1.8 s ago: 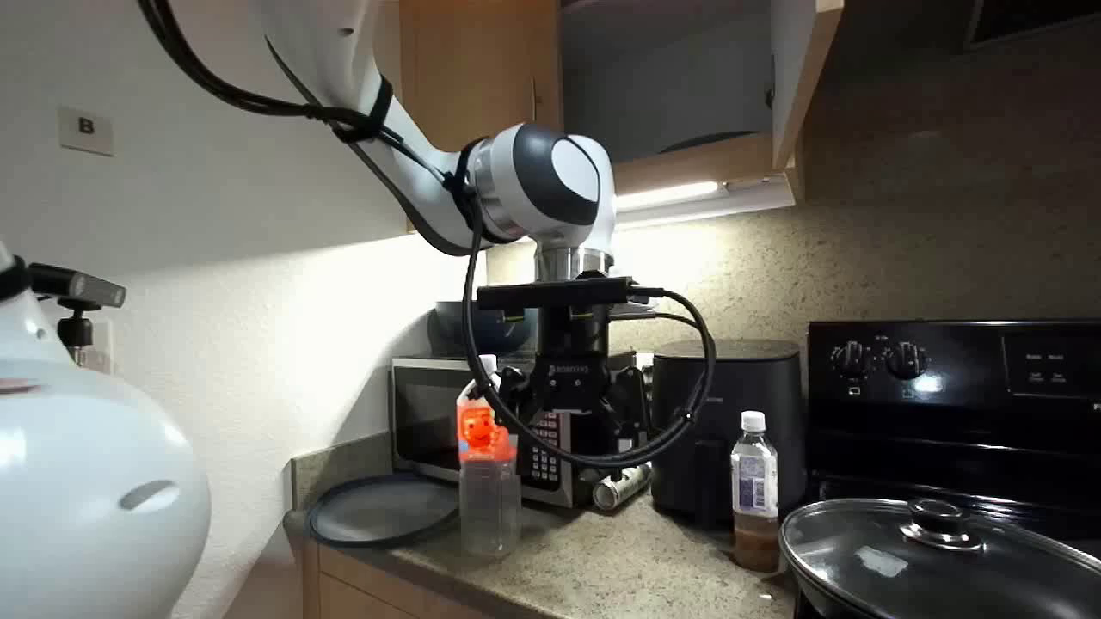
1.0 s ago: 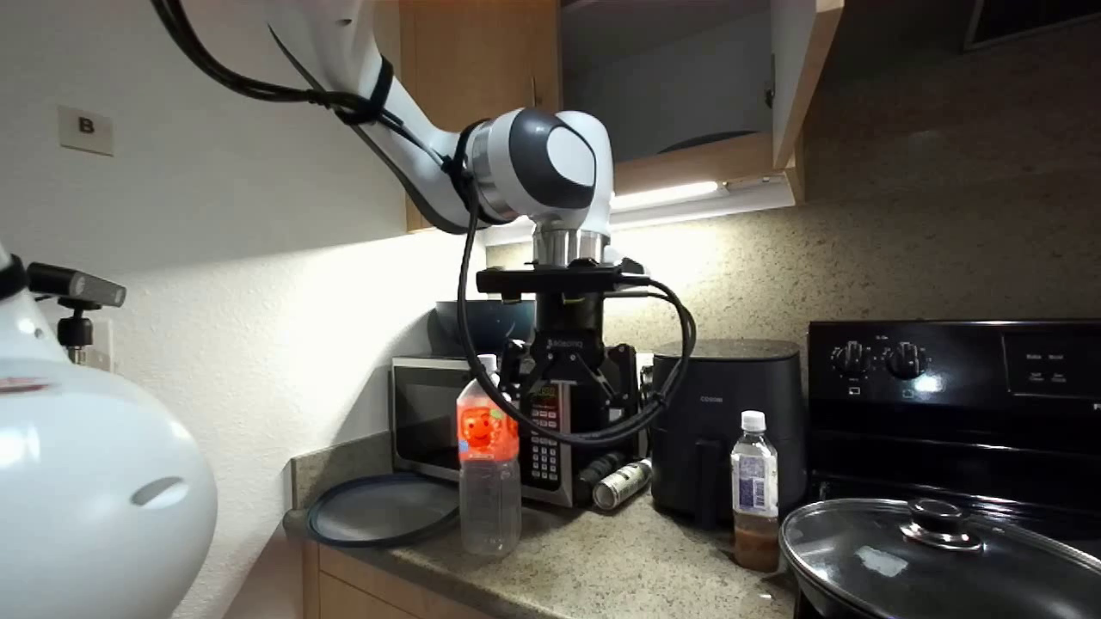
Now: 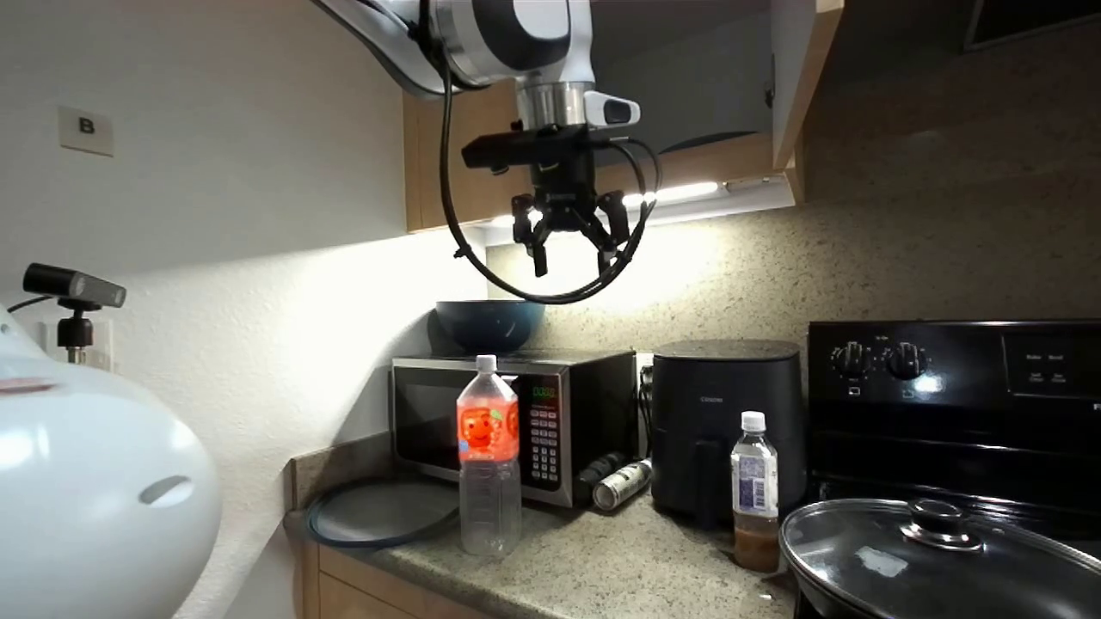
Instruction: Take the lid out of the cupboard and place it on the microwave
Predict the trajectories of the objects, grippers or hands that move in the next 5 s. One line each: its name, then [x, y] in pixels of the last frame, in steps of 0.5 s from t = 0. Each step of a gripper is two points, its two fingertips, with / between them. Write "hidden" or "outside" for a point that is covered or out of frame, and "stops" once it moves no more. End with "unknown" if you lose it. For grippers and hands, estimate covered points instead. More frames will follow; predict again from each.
gripper: [603, 280]/[545, 276] [619, 173]/[567, 169] [627, 143]/[576, 139] [629, 111]/[585, 105] [633, 110]/[591, 104] [640, 135]/[606, 123] [676, 133]/[651, 118] [684, 132]/[661, 116] [702, 141]/[683, 125] [703, 145]/[684, 130] [700, 152]/[681, 139]

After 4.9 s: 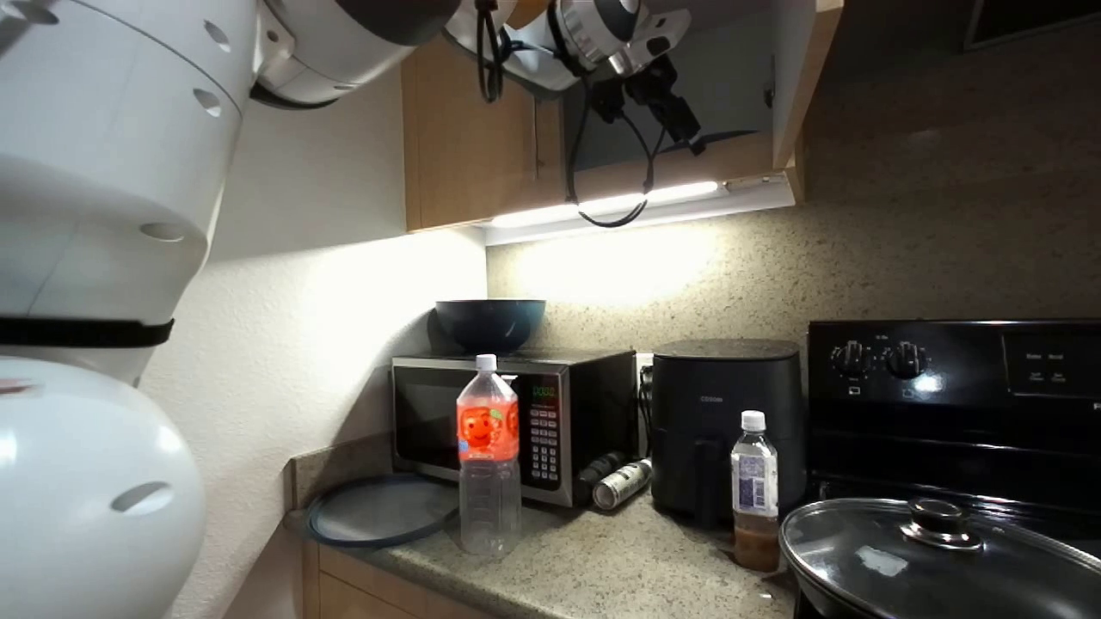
gripper: [701, 152]/[683, 139] [696, 146]/[679, 134] [700, 152]/[683, 140] [713, 158]/[696, 147] [714, 145]/[703, 138] [716, 142]/[705, 136] [712, 148]/[699, 140] [711, 162]/[694, 152] [709, 153]/[700, 147] [710, 143]/[705, 141] [725, 125]/[722, 124]

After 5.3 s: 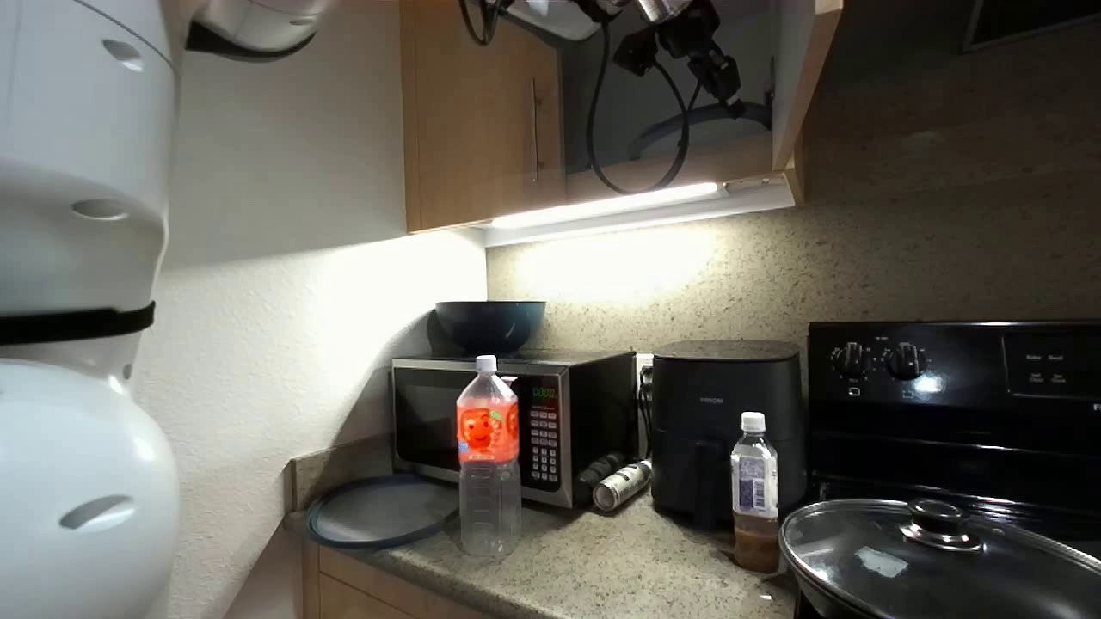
round translucent lid with blue rim: [702, 136] [696, 136] [678, 139] [660, 137] [643, 135] [637, 134] [639, 137] [632, 156] [621, 215] [610, 252] [619, 288]
gripper: [741, 113]/[738, 112] [737, 118]/[734, 116] [713, 125]/[709, 123] [668, 123]/[664, 121] [665, 121]/[661, 119] [690, 117]/[686, 115] [691, 117]/[686, 114] [674, 137]/[670, 134] [649, 162]/[644, 160] [643, 193]/[639, 190] [649, 244]/[646, 241]

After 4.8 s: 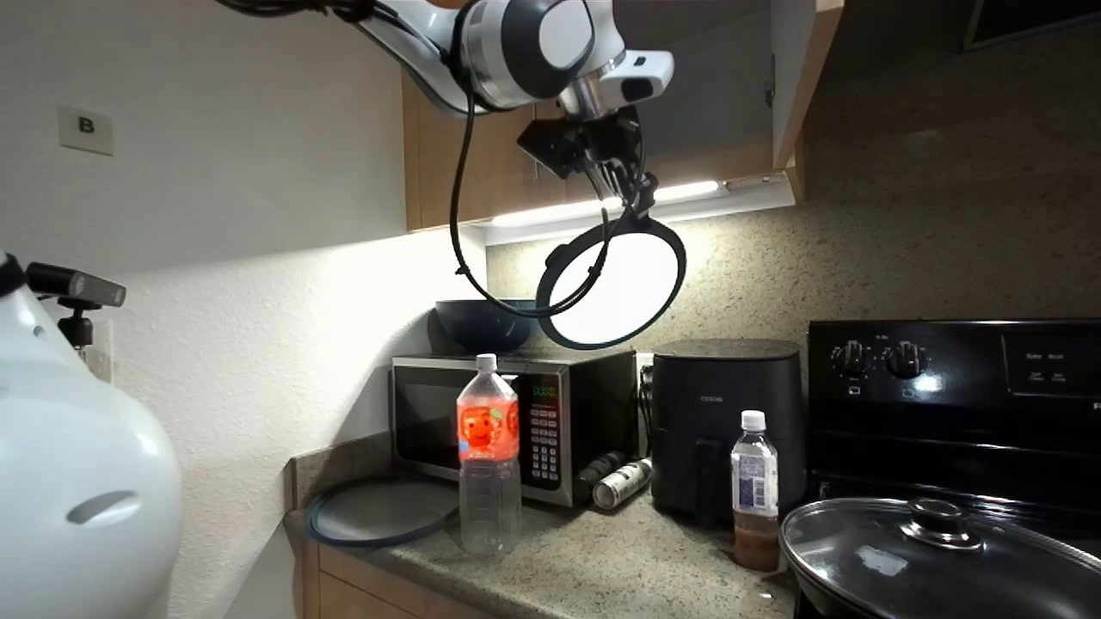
round translucent lid with blue rim: [611, 282] [632, 298] [597, 249] [523, 240] [486, 284] [503, 306] [524, 315] [538, 328] [546, 340] [552, 351] [550, 351]
gripper: [644, 230]/[640, 227] [658, 250]/[654, 246] [623, 208]/[621, 203] [559, 202]/[556, 198] [527, 246]/[524, 242] [541, 265]/[538, 261] [565, 287]/[562, 283] [580, 308]/[577, 304] [602, 341]/[596, 335] [612, 338]/[595, 322] [606, 282]/[583, 261]

